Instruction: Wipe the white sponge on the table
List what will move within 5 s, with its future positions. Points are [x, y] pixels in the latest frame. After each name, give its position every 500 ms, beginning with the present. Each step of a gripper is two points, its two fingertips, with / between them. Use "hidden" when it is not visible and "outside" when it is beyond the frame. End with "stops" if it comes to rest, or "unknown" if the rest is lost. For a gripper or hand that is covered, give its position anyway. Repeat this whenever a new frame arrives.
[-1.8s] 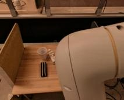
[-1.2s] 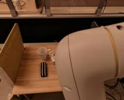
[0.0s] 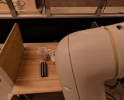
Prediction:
robot's right gripper: [83, 57]/[83, 54] [81, 59]/[80, 49] [74, 62]/[72, 51] [72, 66]/[69, 54] [69, 69]/[64, 58] [65, 72]/[59, 62] [65, 73]/[59, 63] [63, 74]/[56, 65] [62, 73]/[56, 65] [62, 75]/[57, 66] [60, 72]/[58, 68]

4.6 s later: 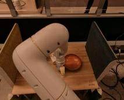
white sponge: [60, 70] [60, 70] [57, 71] [55, 70] [53, 70] hidden hidden [63, 70] [60, 68] [54, 68] [52, 72]
robot's right gripper: [62, 74]/[57, 67] [59, 72]/[58, 69] [54, 73]/[53, 72] [53, 70]/[52, 69] [50, 69]/[49, 68] [48, 73]/[47, 72] [54, 76]/[53, 75] [61, 73]/[60, 72] [58, 67]/[57, 66] [51, 68]/[50, 67] [49, 73]/[49, 72]

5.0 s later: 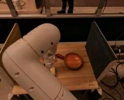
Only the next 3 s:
white sponge: [52, 72] [60, 74] [62, 70] [60, 66] [57, 68] hidden hidden
robot's right gripper: [49, 73]/[49, 72] [57, 74]/[56, 73] [62, 70]/[61, 69] [56, 65]/[56, 64] [53, 69]/[51, 66] [57, 71]/[51, 64] [58, 71]/[51, 62]

